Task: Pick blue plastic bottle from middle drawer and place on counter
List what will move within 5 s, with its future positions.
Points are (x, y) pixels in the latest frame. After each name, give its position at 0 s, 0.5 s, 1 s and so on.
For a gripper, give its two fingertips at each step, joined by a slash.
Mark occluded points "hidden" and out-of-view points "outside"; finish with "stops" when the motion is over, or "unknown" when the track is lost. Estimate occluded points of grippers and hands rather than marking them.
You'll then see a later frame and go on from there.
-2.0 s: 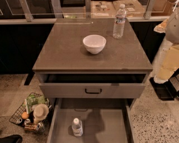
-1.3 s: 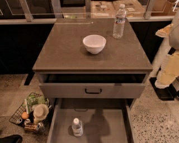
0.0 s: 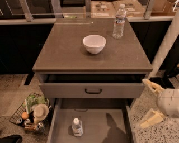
robot gripper: (143, 80)/(136, 126) (139, 85)/(133, 131) (136, 89)/(129, 130) (128, 96)/(120, 133) (118, 100)/(113, 135) (109, 103)/(105, 137) (100, 105)/(97, 139) (95, 106)/(92, 139) (90, 107)/(88, 139) (87, 108)/(85, 140) (86, 108)/(83, 140)

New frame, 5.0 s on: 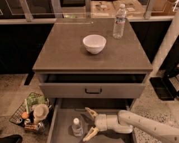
blue-labelled plastic bottle: (77, 128) (77, 128) (77, 128) (77, 128) (77, 127) (76, 128) (76, 127) (76, 124) (73, 116) (70, 107) (63, 93)
robot gripper: (86, 108)/(83, 140) (82, 110)/(80, 141) (78, 112)/(77, 139) (76, 117)/(74, 132) (76, 118)/(74, 131) (75, 118)/(73, 132) (74, 117)/(73, 131) (75, 113)/(72, 128) (73, 104)/(69, 121) (70, 94)/(63, 112) (62, 79)/(54, 97)

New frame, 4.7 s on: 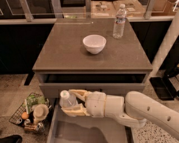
blue-labelled plastic bottle: (69, 104) (59, 87) (55, 82) (52, 79) (47, 69) (42, 52) (40, 42) (40, 37) (45, 39) (48, 42) (47, 42)
robot gripper: (69, 91)/(62, 109) (59, 73)/(50, 91) (54, 67)/(45, 84) (51, 64)/(41, 81) (47, 54)/(35, 70) (41, 37)/(28, 50) (40, 28)/(27, 38) (41, 24)/(29, 33) (45, 27)/(35, 36) (47, 29)/(38, 40) (46, 29)/(37, 40)

